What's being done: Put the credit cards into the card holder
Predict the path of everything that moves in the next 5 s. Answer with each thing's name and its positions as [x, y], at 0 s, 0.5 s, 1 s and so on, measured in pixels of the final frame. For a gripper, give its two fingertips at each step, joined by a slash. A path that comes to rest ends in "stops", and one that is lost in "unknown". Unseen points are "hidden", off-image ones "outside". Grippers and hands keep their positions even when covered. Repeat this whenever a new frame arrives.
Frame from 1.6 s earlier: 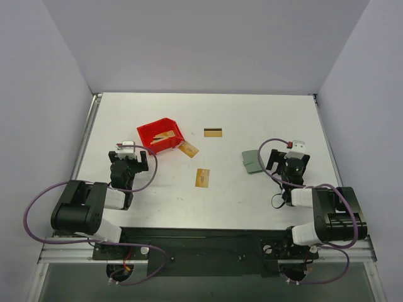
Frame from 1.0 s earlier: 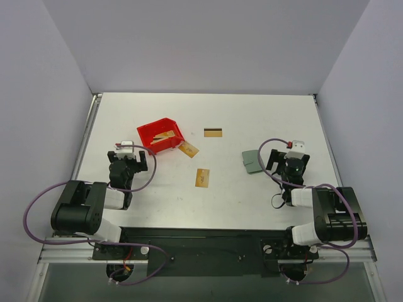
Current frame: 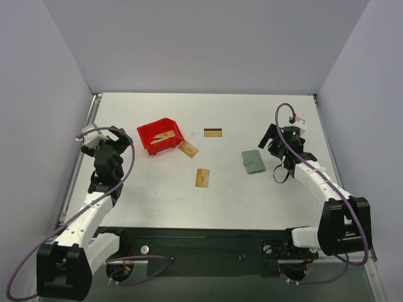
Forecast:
green card holder: [253, 162] [253, 162] [253, 162] [253, 162] [252, 161] [248, 157] [240, 157] [209, 166] [199, 173] [197, 174] [198, 169]
robot's left gripper: [103, 141]/[121, 129] [125, 142]/[135, 135] [166, 147]/[178, 145] [175, 152]/[187, 152] [182, 144]/[193, 143] [185, 140]/[196, 140] [180, 137]/[192, 136] [169, 127]/[180, 126] [188, 151]/[196, 154] [191, 157]/[199, 161] [199, 156]/[200, 156]
robot's right gripper: [261, 141]/[280, 150] [257, 148]/[274, 157] [243, 157]/[263, 161] [249, 157]/[266, 162] [255, 159]/[265, 169] [257, 165]/[257, 165] [248, 162]/[248, 162] [218, 167]/[218, 167] [212, 170]/[212, 170] [211, 168]/[211, 168] [212, 164]/[212, 164]

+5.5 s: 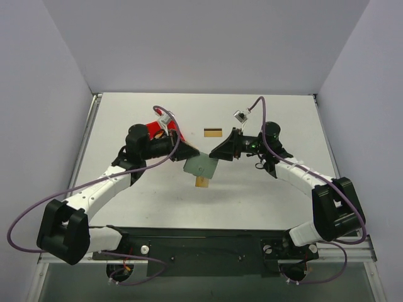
green card holder: [201, 165] [196, 143] [195, 141] [194, 139] [194, 140] [196, 145] [201, 153] [197, 158] [200, 168] stops
robot's left gripper: [199, 152]/[199, 152] [187, 133]/[187, 132] [184, 130]/[185, 130] [183, 129]/[184, 129] [185, 131]/[186, 129] [182, 132]/[188, 131] [185, 146]/[190, 149] [198, 156]/[202, 159] [197, 154]/[200, 157] [199, 157]/[202, 161] [201, 161]/[201, 161]
robot's right gripper: [210, 155]/[211, 152] [208, 144]/[210, 143] [202, 143]/[202, 146] [201, 142]/[201, 144] [199, 142]/[200, 142] [205, 143]/[205, 143] [208, 153]/[208, 153] [204, 157]/[204, 157] [208, 169]/[208, 168] stops

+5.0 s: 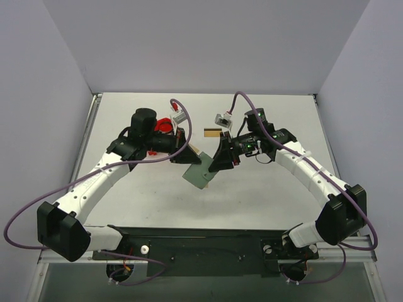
green card holder: [201, 171] [194, 164] [186, 154] [184, 153] [178, 153] [175, 153] [175, 154] [176, 154] [179, 156] [182, 157] [188, 154]
robot's left gripper: [201, 161]/[201, 161] [195, 154]/[195, 154] [181, 145]/[181, 145] [179, 142]/[179, 142] [174, 147]/[174, 147] [173, 146]/[173, 146] [173, 146]/[173, 146] [174, 147]/[174, 147] [178, 149]/[178, 149] [180, 150]/[180, 150] [184, 148]/[185, 148]
robot's right gripper: [208, 170]/[208, 168] [210, 155]/[217, 149] [224, 143]/[239, 142] [231, 137]/[246, 140] [231, 138]/[246, 143] [227, 139]/[244, 143] [224, 144]/[240, 148] [221, 146]/[238, 150] [221, 147]/[237, 152] [223, 147]/[239, 153] [215, 144]/[229, 149]

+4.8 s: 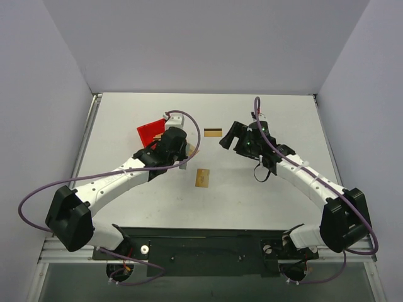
green card holder: [184, 155] [194, 152] [198, 152] [199, 152] [200, 150] [209, 159] [220, 171] [228, 182] [224, 181] stops
robot's left gripper: [182, 149]/[183, 149] [192, 145]/[192, 145] [197, 145]/[197, 145] [198, 145]/[199, 145] [198, 144]/[198, 144] [196, 142]/[196, 142] [220, 156]/[220, 156] [226, 172]/[229, 173] [211, 173]/[219, 174] [195, 164]/[204, 165] [176, 168]/[185, 169]
robot's right gripper: [221, 143]/[236, 148] [203, 151]/[214, 155] [199, 153]/[209, 156] [202, 153]/[213, 156] [211, 154]/[220, 156] [224, 154]/[234, 157] [240, 148]/[249, 152] [242, 150]/[252, 154] [242, 151]/[255, 157] [248, 145]/[262, 151] [253, 144]/[274, 146]

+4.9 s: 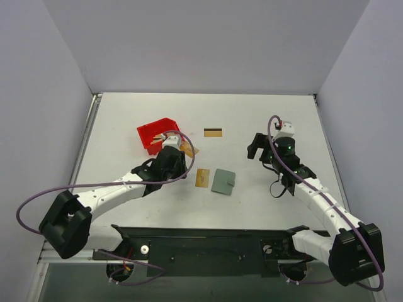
robot's left gripper: [178, 169]/[187, 169] [172, 168]/[182, 168] [168, 167]/[178, 167] [166, 167]/[176, 166] stops
robot's right gripper: [249, 147]/[269, 150] [268, 156]/[288, 157] [273, 159]/[293, 163] [273, 156]/[293, 160] stops

